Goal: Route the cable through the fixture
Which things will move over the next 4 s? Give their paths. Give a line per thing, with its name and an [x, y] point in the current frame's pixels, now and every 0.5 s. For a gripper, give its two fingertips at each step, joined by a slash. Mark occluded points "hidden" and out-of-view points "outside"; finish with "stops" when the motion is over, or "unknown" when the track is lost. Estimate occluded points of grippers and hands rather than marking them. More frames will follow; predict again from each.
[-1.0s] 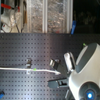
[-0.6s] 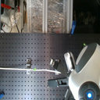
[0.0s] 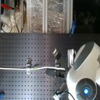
white cable: [43, 68] [41, 66] [39, 65] [39, 65] [38, 64] [38, 64] [37, 64] [37, 63] [36, 63]
robot's right gripper: [68, 69]/[68, 68] [65, 67]/[65, 66] [59, 66]/[59, 65] [56, 66]/[56, 65] [56, 66]/[56, 65] [55, 67]/[55, 66] [53, 67]/[53, 66] [53, 66]/[53, 65] [49, 66]/[49, 65]

